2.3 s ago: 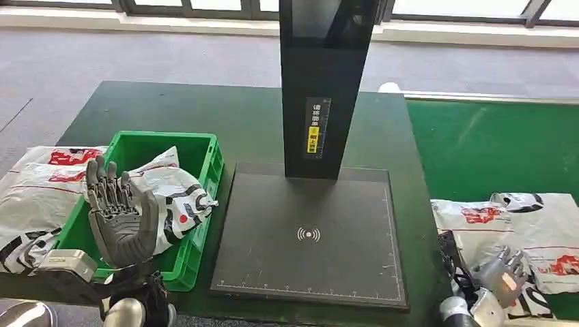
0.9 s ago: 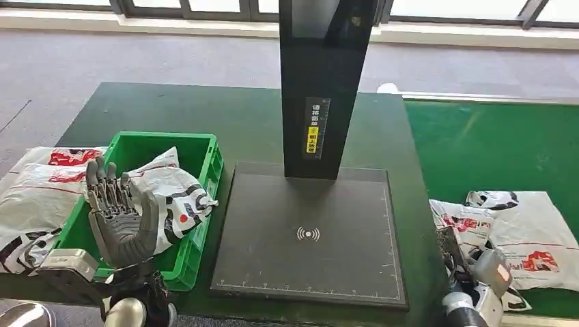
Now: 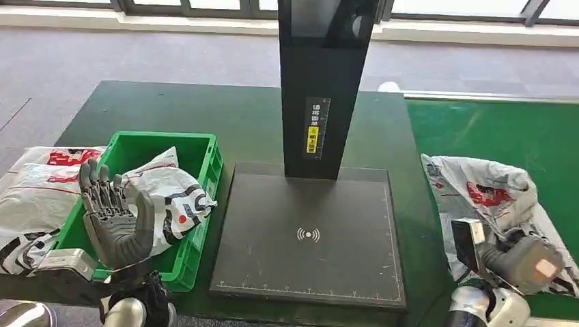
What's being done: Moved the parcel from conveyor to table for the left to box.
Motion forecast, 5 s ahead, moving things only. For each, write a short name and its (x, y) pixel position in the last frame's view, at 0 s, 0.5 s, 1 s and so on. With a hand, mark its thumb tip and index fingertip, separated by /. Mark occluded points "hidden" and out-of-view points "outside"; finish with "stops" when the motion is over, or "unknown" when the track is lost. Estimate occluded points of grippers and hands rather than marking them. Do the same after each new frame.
white printed mailer parcel: (490, 215) (487, 209) (391, 181) (358, 191) (337, 202) (320, 210) (314, 210) (314, 209) (314, 209) (314, 211) (318, 212)
white printed mailer parcel: (519, 239) (511, 239) (502, 239) (491, 238) (483, 238) stops
left robot hand: (143, 192)/(92, 161) (141, 192)/(91, 160) (146, 186)/(96, 153) (146, 185)/(96, 153) (148, 184)/(100, 149) (154, 182)/(106, 147) (152, 182)/(104, 147) (152, 182)/(104, 148) (152, 183)/(103, 150) (151, 185)/(102, 153) (150, 186)/(101, 155)
right robot hand: (487, 230)/(509, 229) (494, 233)/(519, 223) (417, 201)/(434, 183) (380, 210)/(396, 187) (362, 215)/(376, 192) (349, 215)/(358, 192) (342, 205)/(351, 170) (342, 204)/(359, 158) (346, 204)/(370, 153) (352, 203)/(378, 155) (352, 202)/(380, 155)

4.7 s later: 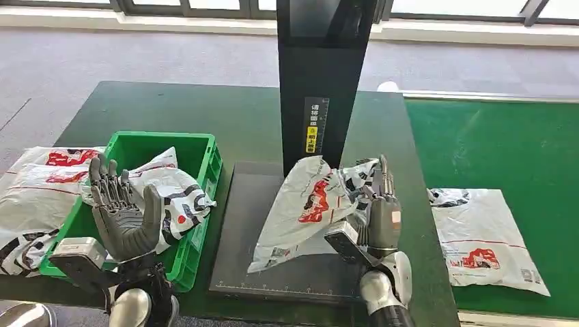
white printed mailer parcel: (314, 211) (321, 212) (329, 213) (338, 220) stops
left robot hand: (150, 186)/(101, 154) (149, 186)/(100, 155) (149, 187)/(99, 156) (148, 187)/(99, 156) (152, 190)/(103, 157) (157, 188)/(109, 154) (186, 197)/(144, 161) (216, 206)/(178, 167) (232, 214)/(200, 175) (247, 220)/(221, 182) (266, 220)/(246, 182)
right robot hand: (354, 202)/(382, 155) (351, 202)/(379, 155) (349, 201)/(377, 154) (351, 203)/(376, 165) (342, 208)/(364, 180) (340, 209)/(360, 176) (383, 197)/(423, 169) (425, 186)/(485, 161) (426, 185)/(486, 161) (417, 186)/(472, 163) (412, 188)/(463, 162)

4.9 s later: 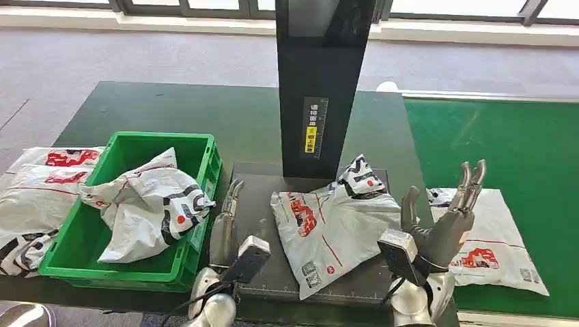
white printed mailer parcel: (337, 224) (339, 225) (341, 225) (343, 226) (354, 233) (357, 232) (333, 207) (273, 178) (209, 160) (165, 161) (152, 170)
left robot hand: (263, 220)/(242, 182) (278, 222)/(262, 183) (293, 224)/(282, 185) (308, 226)/(302, 187) (329, 235)/(326, 211) (328, 243)/(320, 227) (306, 218)/(295, 196) (240, 187)/(222, 168) (173, 173)/(150, 162) (132, 182)/(107, 178) (113, 188)/(84, 179)
right robot hand: (414, 188)/(466, 163) (404, 188)/(452, 162) (394, 188)/(438, 161) (384, 189)/(424, 161) (386, 192)/(428, 166) (397, 193)/(440, 168) (405, 197)/(450, 174) (408, 197)/(453, 175) stops

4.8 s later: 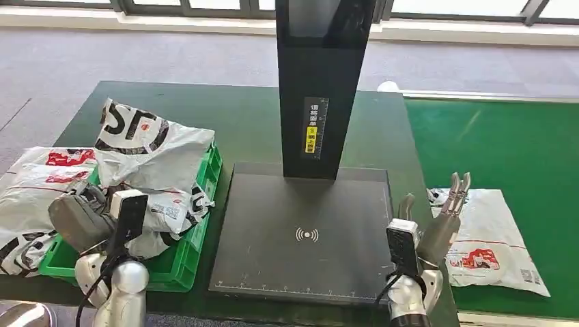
white printed mailer parcel: (151, 164) (153, 177) (145, 172) (150, 179) (148, 186) (147, 187) (146, 187) (145, 187) (142, 188) stops
left robot hand: (119, 187)/(91, 184) (104, 188)/(72, 171) (93, 186)/(40, 167) (67, 187)/(19, 168) (71, 185)/(5, 172) (81, 188)/(10, 176) (101, 187)/(36, 173) (118, 185)/(60, 168) (168, 177)/(129, 148) (190, 178)/(155, 138) (191, 179)/(158, 138)
right robot hand: (411, 194)/(455, 173) (409, 197)/(454, 176) (407, 199)/(452, 179) (406, 200)/(450, 180) (405, 201)/(450, 180) (408, 202)/(452, 181) (412, 203)/(455, 183) (415, 202)/(456, 181) (433, 198)/(470, 173) (467, 201)/(504, 175) (471, 210)/(509, 186)

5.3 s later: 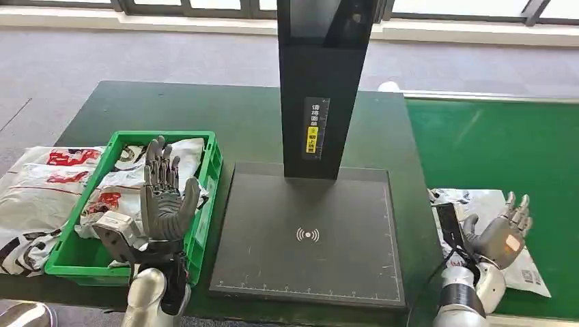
white printed mailer parcel: (483, 238) (484, 239) (485, 239) (480, 238) (476, 238) (475, 238) (474, 232) (479, 220) (493, 202) (496, 203) (439, 194)
right robot hand: (473, 216)/(512, 192) (472, 228)/(504, 208) (470, 239)/(496, 223) (463, 238)/(484, 228) (457, 237)/(472, 232) (456, 238)/(470, 234) (458, 230)/(474, 227) (460, 221)/(477, 217) (462, 210)/(483, 200) (465, 212)/(486, 201) (419, 210)/(436, 195)

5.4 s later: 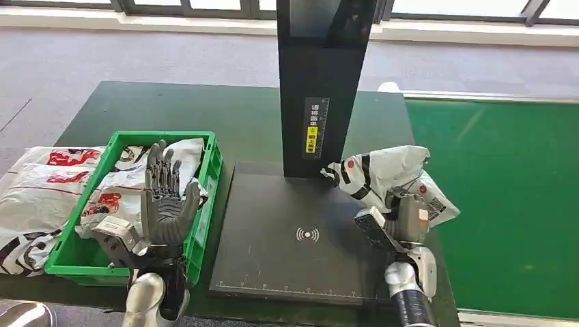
white printed mailer parcel: (394, 187) (370, 189) (347, 191) (328, 195) (315, 202) (313, 202) (316, 202) (318, 202) (317, 204) (317, 206) (316, 209)
right robot hand: (382, 209)/(395, 191) (366, 209)/(379, 191) (351, 210)/(363, 191) (337, 213)/(349, 190) (324, 220)/(338, 188) (322, 215)/(341, 171) (325, 212)/(337, 174) (327, 212)/(339, 176) (326, 213)/(336, 179) (325, 214)/(333, 182) (324, 215)/(330, 185)

